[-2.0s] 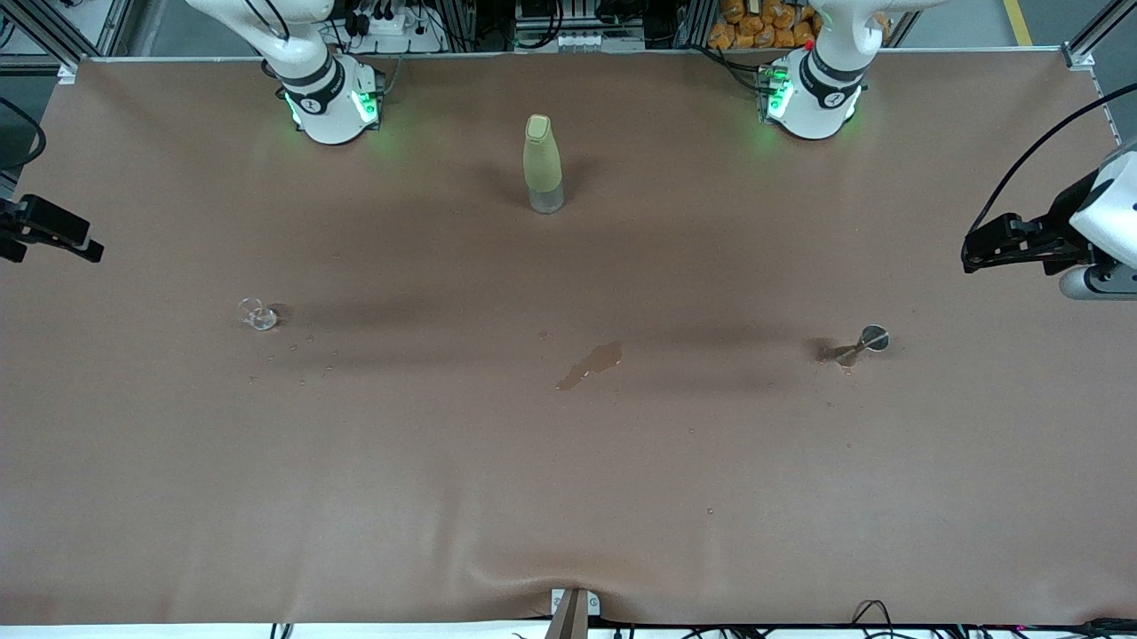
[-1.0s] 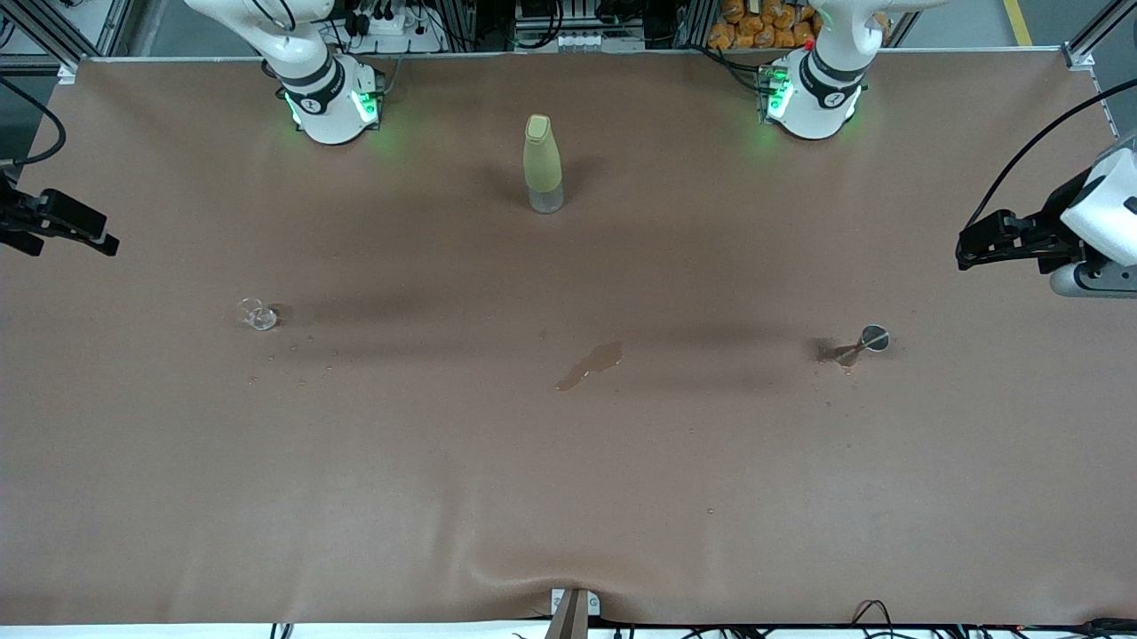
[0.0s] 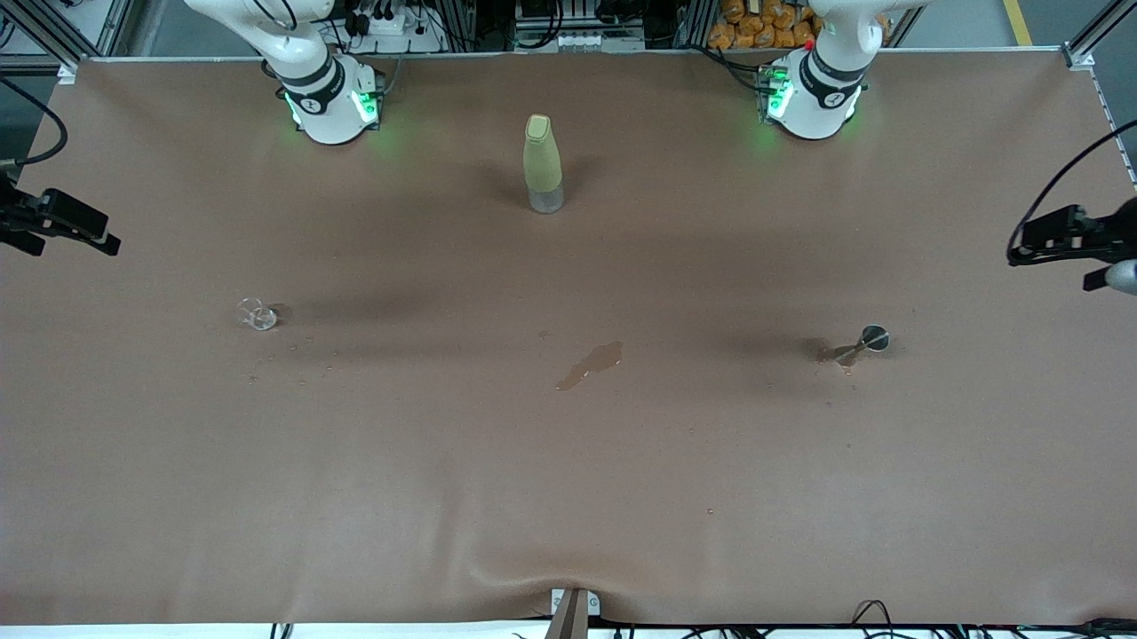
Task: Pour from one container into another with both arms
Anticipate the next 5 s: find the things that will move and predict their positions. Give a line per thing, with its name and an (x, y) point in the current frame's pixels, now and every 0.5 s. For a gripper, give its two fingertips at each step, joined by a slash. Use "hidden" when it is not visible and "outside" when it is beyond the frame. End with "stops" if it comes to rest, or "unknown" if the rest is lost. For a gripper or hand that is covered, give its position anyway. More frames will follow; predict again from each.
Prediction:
robot's left gripper: (1021, 264)/(1089, 288) (1052, 270)/(1100, 311) (1036, 294)/(1063, 338) (1014, 314)/(1026, 361) (977, 322)/(985, 371) (932, 324)/(935, 372) (893, 330)/(894, 378) (868, 333)/(868, 381) (861, 340)/(862, 377) (858, 348)/(859, 369) (860, 352)/(860, 364)
robot's right gripper: (44, 249)/(114, 249) (40, 248)/(110, 249) (16, 247)/(88, 238) outside/(43, 215) outside/(9, 215) outside outside/(14, 224) (42, 283)/(63, 233) (90, 297)/(109, 252) (145, 308)/(161, 266) (181, 310)/(196, 268)

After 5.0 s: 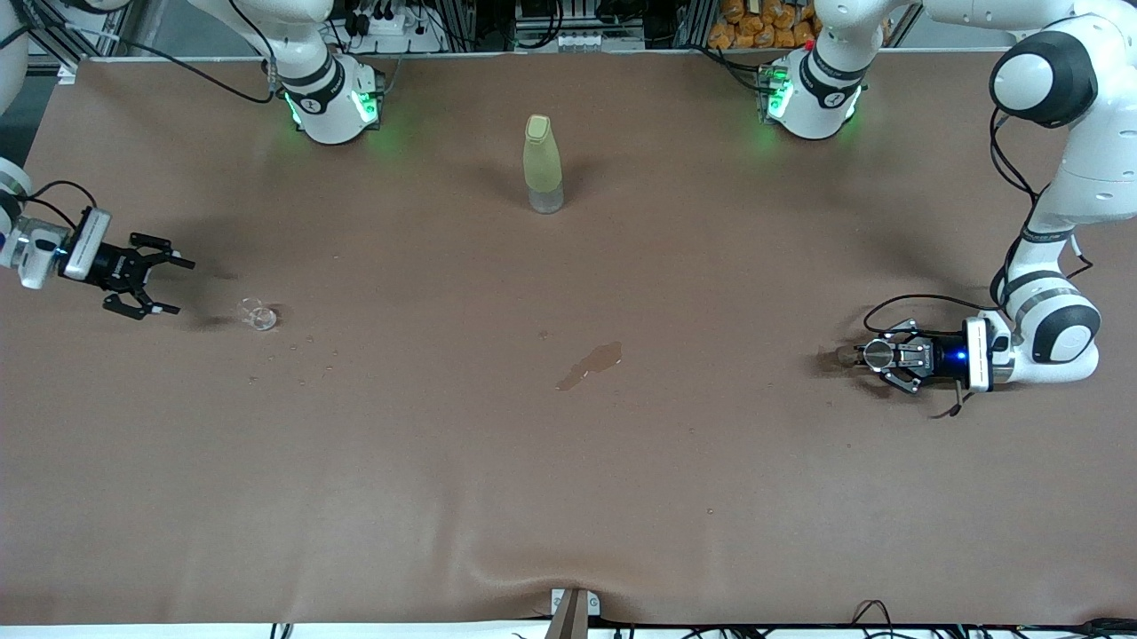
small clear glass cup: (258, 314) (258, 314) (258, 314) (258, 314) (258, 314) (258, 314) (258, 316) (262, 321) (263, 329) (266, 330) (278, 327)
metal jigger: (870, 357) (869, 364) (831, 382) (790, 383) (697, 396) (638, 396) (598, 394) (587, 394) (577, 394) stops
robot's left gripper: (859, 352)/(860, 364) (859, 364)/(860, 375) (823, 381)/(824, 393) (780, 385)/(780, 397) (691, 398)/(692, 410) (628, 401)/(629, 413) (584, 393)/(585, 405) (584, 395)/(586, 407) (572, 395)/(574, 407) stops
robot's right gripper: (178, 310)/(193, 268) (202, 308)/(216, 266) (201, 310)/(218, 269) (211, 326)/(229, 286) (223, 335)/(241, 295) (233, 341)/(251, 300) (247, 349)/(265, 308) (260, 355)/(277, 314) (274, 350)/(285, 325) (287, 343)/(290, 335) (313, 347)/(315, 339)

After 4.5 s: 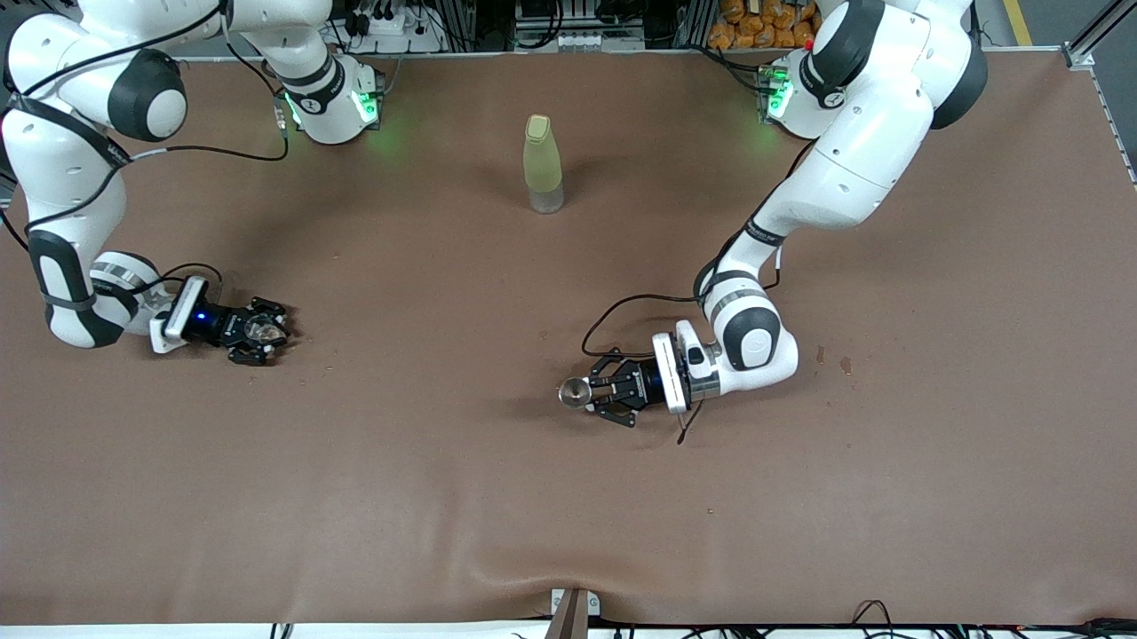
small clear glass cup: (267, 330) (279, 327) (291, 323) (306, 319) (356, 316) (406, 313) (458, 308) (513, 293) (526, 288) (528, 295) (529, 299)
metal jigger: (574, 394) (568, 392) (563, 390) (557, 388) (545, 377) (534, 366) (523, 356) stops
robot's left gripper: (569, 395)/(571, 407) (574, 402)/(576, 414) (567, 400)/(570, 412) (554, 393)/(557, 405) (536, 377)/(538, 389) (525, 369)/(527, 380) stops
robot's right gripper: (289, 343)/(292, 335) (314, 348)/(316, 340) (322, 346)/(323, 338) (337, 327)/(339, 317) (373, 320)/(375, 310) (426, 328)/(428, 317) (498, 322)/(500, 311) (555, 305)/(558, 295) (564, 304)/(567, 294) (566, 314)/(570, 304) (565, 319)/(569, 309)

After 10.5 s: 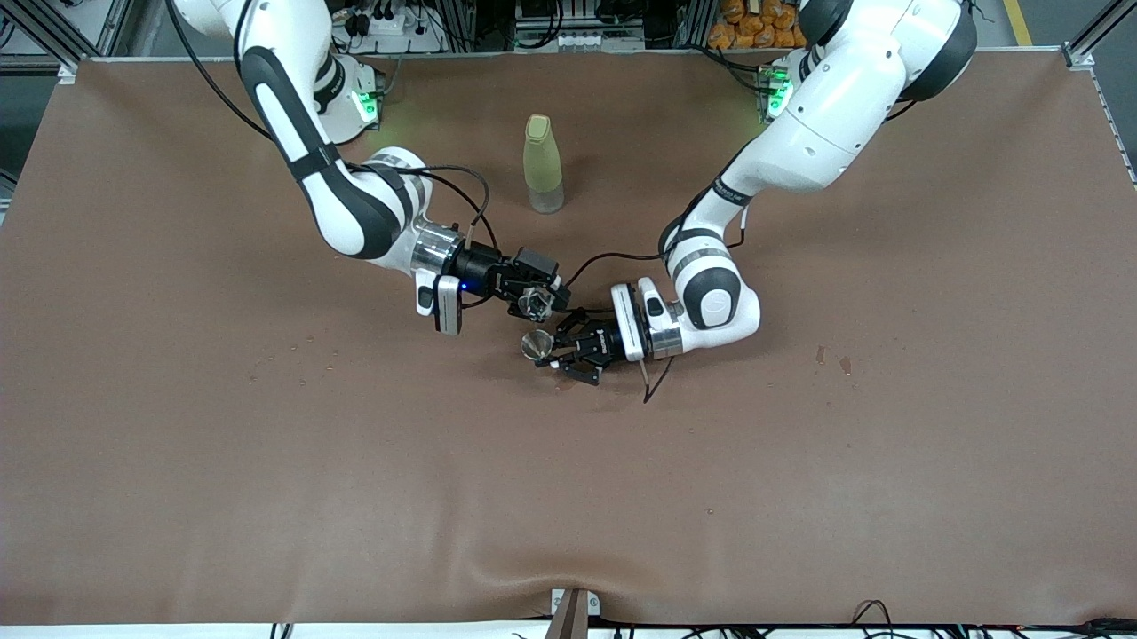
small clear glass cup: (537, 304) (539, 304) (543, 305) (546, 302) (547, 298) (546, 299) (536, 307) (508, 307) (452, 312) (360, 307) (282, 292)
metal jigger: (537, 348) (536, 347) (535, 343) (537, 343) (538, 342) (540, 340) (546, 335) (571, 353) (638, 370) (764, 366) (853, 353)
robot's left gripper: (534, 354)/(536, 365) (534, 353)/(536, 364) (533, 349)/(535, 360) (535, 348)/(537, 359) (537, 349)/(539, 360) (538, 346)/(540, 357) (538, 336)/(540, 347) (560, 355)/(562, 367) (619, 378)/(622, 390) (763, 370)/(764, 382) (849, 352)/(850, 363)
robot's right gripper: (579, 307)/(581, 301) (583, 305)/(584, 300) (583, 305)/(584, 300) (584, 304)/(585, 301) (585, 303)/(585, 301) (586, 303)/(586, 302) (584, 304)/(586, 298) (558, 313)/(560, 303) (504, 328)/(507, 317) (398, 320)/(399, 308) (320, 304)/(321, 293)

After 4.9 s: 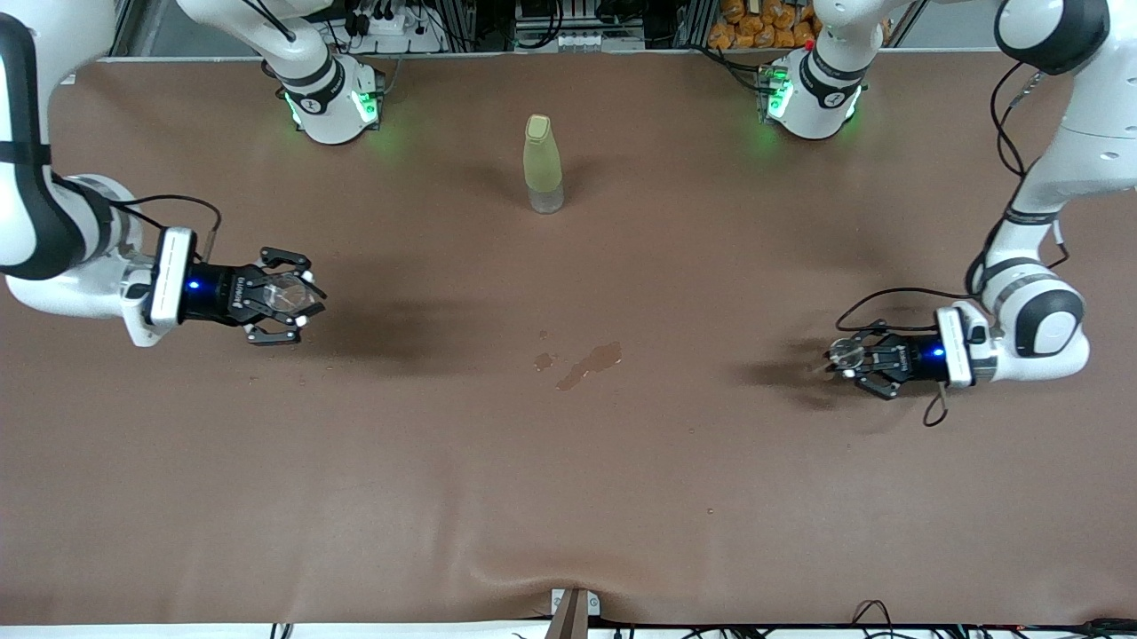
small clear glass cup: (293, 295) (251, 286) (252, 290) (257, 297) (273, 305) (293, 310) (303, 316) stops
metal jigger: (840, 357) (886, 344) (883, 342) (882, 340) (885, 337) stops
robot's left gripper: (830, 359)/(831, 370) (876, 346)/(877, 357) (877, 342)/(878, 353) (867, 340)/(868, 351) (872, 338)/(873, 350) (878, 332)/(879, 352) (883, 324)/(883, 344) (924, 328)/(926, 347) (976, 328)/(977, 348) (1034, 318)/(1040, 339) (1087, 295)/(1100, 314)
robot's right gripper: (334, 307)/(336, 296) (293, 297)/(294, 287) (285, 298)/(287, 290) (289, 308)/(290, 300) (302, 314)/(303, 306) (326, 316)/(326, 308) (333, 322)/(334, 314) (332, 328)/(332, 321) (329, 338)/(331, 311) (311, 348)/(315, 305) (252, 346)/(252, 300)

